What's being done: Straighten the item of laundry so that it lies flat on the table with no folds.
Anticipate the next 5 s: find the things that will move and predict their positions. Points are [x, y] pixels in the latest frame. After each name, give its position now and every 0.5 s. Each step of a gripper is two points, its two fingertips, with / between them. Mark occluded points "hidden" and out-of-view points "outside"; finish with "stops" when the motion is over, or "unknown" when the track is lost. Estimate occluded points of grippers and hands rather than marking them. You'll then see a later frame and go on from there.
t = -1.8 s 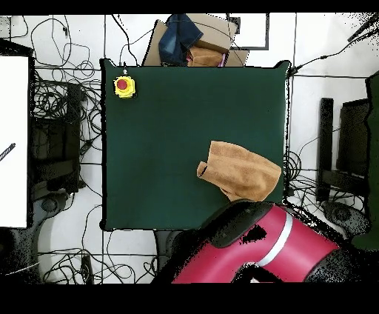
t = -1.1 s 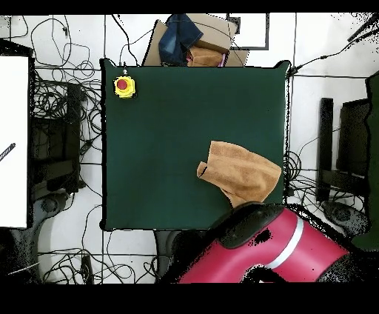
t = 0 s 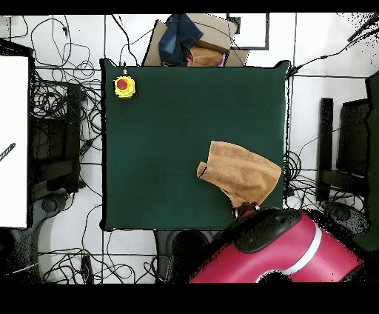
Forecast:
gripper: [243, 202]/[243, 202] [246, 200]/[246, 200] [252, 206]/[252, 206] [249, 201]/[249, 201] [247, 188]/[247, 188] [239, 178]/[246, 177] [232, 177]/[243, 175] [224, 173]/[234, 170] [211, 165]/[221, 162] [209, 162]/[219, 159] [213, 162]/[223, 159]

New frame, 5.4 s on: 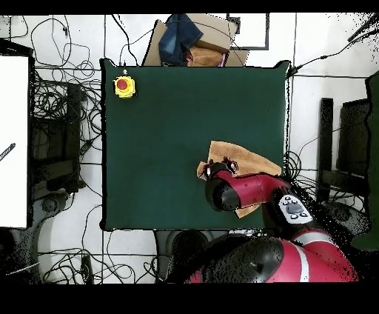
gripper: [213, 160]/[223, 157] [214, 155]/[224, 152] [216, 145]/[225, 143] [212, 144]/[222, 142] [206, 142]/[215, 140] [212, 141]/[221, 139] [223, 146]/[232, 143] [225, 146]/[234, 143] [230, 145]/[239, 142] [233, 151]/[243, 148] [228, 152]/[237, 149]

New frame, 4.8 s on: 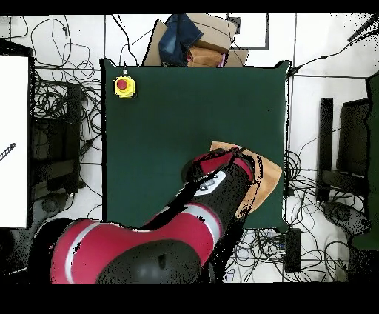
gripper: [232, 152]/[241, 149] [225, 152]/[235, 149] [214, 150]/[223, 148] [209, 156]/[218, 154] [208, 160]/[217, 159] [208, 164]/[216, 163] [206, 166]/[215, 165] [202, 165]/[211, 164] [205, 168]/[214, 167] [215, 169]/[223, 168] [216, 167]/[224, 167]

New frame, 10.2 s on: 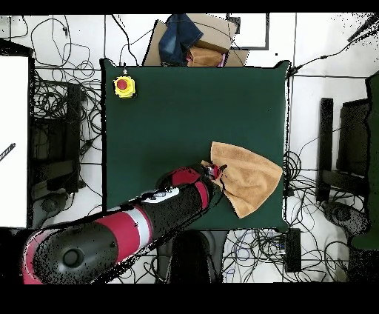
gripper: [215, 165]/[223, 165] [211, 167]/[220, 167] [210, 169]/[219, 169] [208, 172]/[216, 172] [211, 178]/[219, 177] [215, 181]/[223, 181] [216, 182]/[224, 181] [216, 182]/[224, 181] [220, 180]/[222, 179] stops

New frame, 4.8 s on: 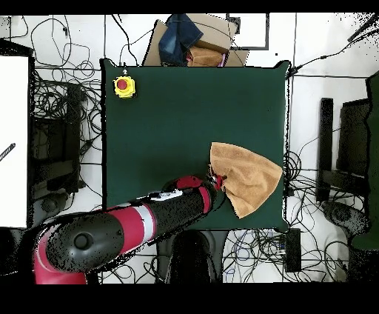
tan towel: [243, 177] [242, 177] [240, 178] [231, 181] [208, 181] [196, 178] [200, 164] [212, 146] [209, 132] [212, 144] [209, 151]
gripper: [223, 177]/[223, 177] [218, 178]/[218, 178] [217, 180]/[217, 180] [213, 186]/[213, 186] [207, 192]/[207, 192] [197, 196]/[197, 196] [203, 184]/[203, 184] [212, 160]/[212, 160] [211, 147]/[211, 147] [212, 156]/[212, 156] [213, 166]/[213, 166]

